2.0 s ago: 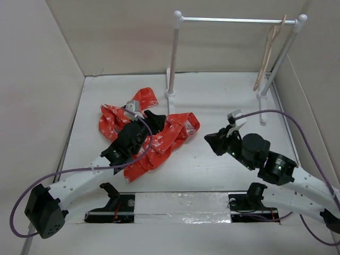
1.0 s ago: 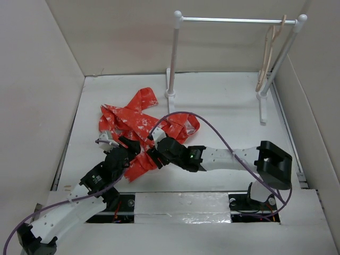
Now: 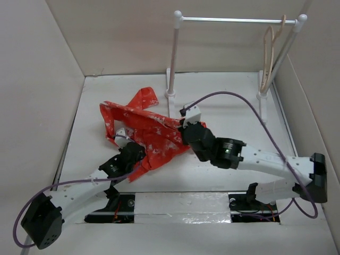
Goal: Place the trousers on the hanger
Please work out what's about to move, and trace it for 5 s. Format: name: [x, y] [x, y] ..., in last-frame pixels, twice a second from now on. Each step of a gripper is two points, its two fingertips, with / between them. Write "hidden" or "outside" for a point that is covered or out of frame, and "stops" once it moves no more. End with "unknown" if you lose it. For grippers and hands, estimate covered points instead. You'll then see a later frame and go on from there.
red and white trousers: [149, 133] [189, 138] [201, 134] [200, 133] [200, 132] [199, 131] [196, 127] stops
robot's left gripper: [141, 148]/[143, 147] [150, 141]/[151, 141] [181, 159]/[196, 163] [138, 149]/[148, 141] [135, 151]/[141, 146] [126, 114]/[127, 113] [115, 92]/[116, 91] [112, 101]/[119, 95] [108, 116]/[118, 110] [105, 134]/[114, 129] [120, 120]/[122, 119]
robot's right gripper: [181, 125]/[181, 125] [239, 96]/[239, 96] [237, 101]/[253, 106] [193, 132]/[193, 132] [182, 151]/[185, 149] [187, 160]/[194, 157] [192, 167]/[192, 167] [190, 174]/[196, 172] [189, 167]/[194, 165] [188, 164]/[194, 161] [187, 165]/[194, 162]

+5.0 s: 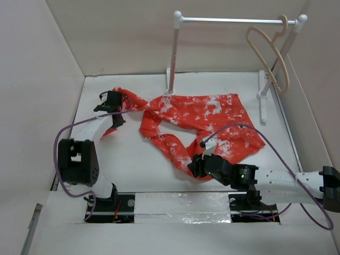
red and white trousers: [194, 126] [193, 128] [190, 129] [187, 130] [187, 130] [187, 130] [187, 130] [187, 130] [188, 131] [189, 132] [191, 132]
robot's left gripper: [115, 126]/[117, 126] [104, 96]/[105, 95] [87, 112]/[87, 104] [104, 109]/[106, 106] [122, 129]/[130, 127] [121, 128]/[129, 127] [124, 130]/[130, 129] [120, 118]/[121, 118] [129, 124]/[138, 123] [128, 128]/[129, 128] [126, 95]/[128, 95]
robot's right gripper: [187, 165]/[194, 162] [189, 162]/[196, 159] [191, 160]/[197, 157] [194, 156]/[194, 156] [194, 155]/[197, 153] [193, 155]/[197, 154] [189, 159]/[199, 155] [181, 159]/[183, 158] [184, 163]/[184, 163] [190, 166]/[190, 166] [193, 174]/[193, 174]

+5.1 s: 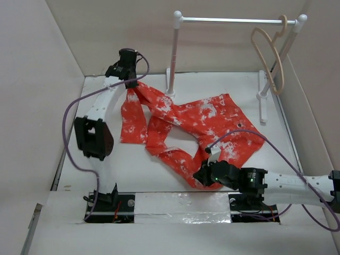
red and white trousers: [192, 132] [192, 134] [192, 135] [191, 135] [191, 136] [194, 140] [203, 141] [208, 142] [207, 142] [208, 142] [206, 140]
beige clothes hanger: [270, 56] [270, 55] [270, 55] [271, 46] [271, 56] [270, 51] [272, 54] stops
robot's left gripper: [129, 87]/[131, 87] [127, 100]/[138, 99] [168, 130]/[178, 130] [171, 141]/[181, 142] [167, 140]/[176, 141] [164, 140]/[174, 141] [141, 141]/[150, 138] [132, 154]/[139, 150] [136, 155]/[143, 151] [138, 149]/[139, 148] [101, 98]/[102, 97]
robot's right gripper: [193, 175]/[193, 175] [188, 166]/[200, 160] [236, 119]/[248, 126] [234, 108]/[247, 115] [232, 117]/[234, 118] [253, 121]/[253, 121] [251, 120]/[260, 127] [217, 132]/[217, 132] [207, 137]/[208, 137] [207, 138]/[208, 139] [196, 142]/[199, 142]

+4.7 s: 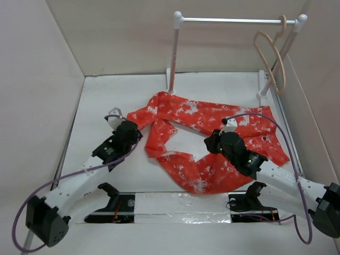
red and white trousers: [209, 142] [205, 139] [203, 138] [202, 138] [202, 138] [202, 138] [201, 136] [198, 132] [196, 131] stops
robot's left gripper: [136, 131]/[137, 130] [94, 100]/[95, 99] [92, 84]/[93, 82] [94, 90]/[96, 88] [143, 109]/[145, 108] [139, 153]/[147, 148] [143, 144]/[144, 143] [126, 111]/[128, 110] [133, 114]/[137, 111] [108, 145]/[113, 135] [107, 142]/[109, 139]
robot's right gripper: [204, 140]/[206, 140] [191, 138]/[196, 137] [176, 147]/[184, 144] [178, 147]/[180, 146] [180, 144]/[181, 143] [176, 154]/[183, 150] [179, 152]/[185, 149] [186, 145]/[191, 143] [185, 149]/[188, 147] [189, 152]/[189, 152] [191, 154]/[191, 154]

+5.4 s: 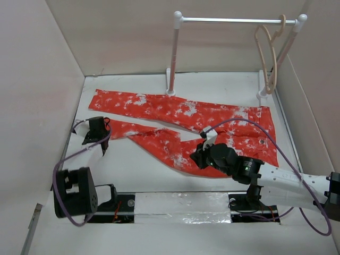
red and white trousers: [195, 131] [195, 131] [195, 131] [192, 131] [189, 131] [189, 130] [189, 130] [189, 130] [188, 129] [186, 129] [188, 133]
robot's left gripper: [104, 135]/[105, 134] [103, 142]/[106, 135] [105, 134]/[106, 133] [92, 123]/[92, 121] [89, 112]/[90, 111] [95, 102]/[99, 97] [90, 115]/[94, 108] [98, 131]/[101, 125] [94, 125]/[95, 124] [83, 112]/[84, 110] [104, 123]/[105, 122]
robot's right gripper: [189, 155]/[189, 155] [189, 156]/[189, 156] [189, 157]/[189, 157] [189, 156]/[189, 156] [184, 146]/[184, 146] [185, 145]/[185, 145] [188, 145]/[188, 145] [190, 145]/[190, 145] [192, 142]/[193, 142] [231, 125]/[242, 132] [267, 134]/[272, 145]

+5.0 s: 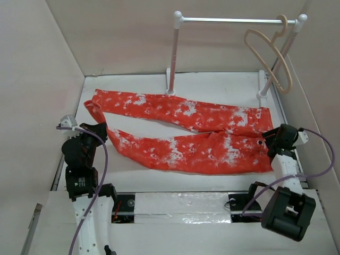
robot's left gripper: [104, 123]/[105, 122] [114, 125]/[115, 125] [114, 125]/[116, 125] [115, 125]/[116, 125] [114, 125]/[115, 125] [113, 126]/[114, 125] [113, 126]/[114, 126] [108, 122]/[109, 122] [98, 119]/[100, 118] [96, 119]/[97, 118] [91, 120]/[92, 119]
robot's right gripper: [267, 134]/[272, 145] [267, 137]/[267, 138] [259, 120]/[260, 122] [261, 122]/[265, 127] [255, 118]/[255, 118] [256, 114]/[262, 122] [258, 142]/[261, 150] [255, 154]/[256, 162] [257, 152]/[259, 162] [258, 155]/[258, 155] [280, 136]/[280, 136]

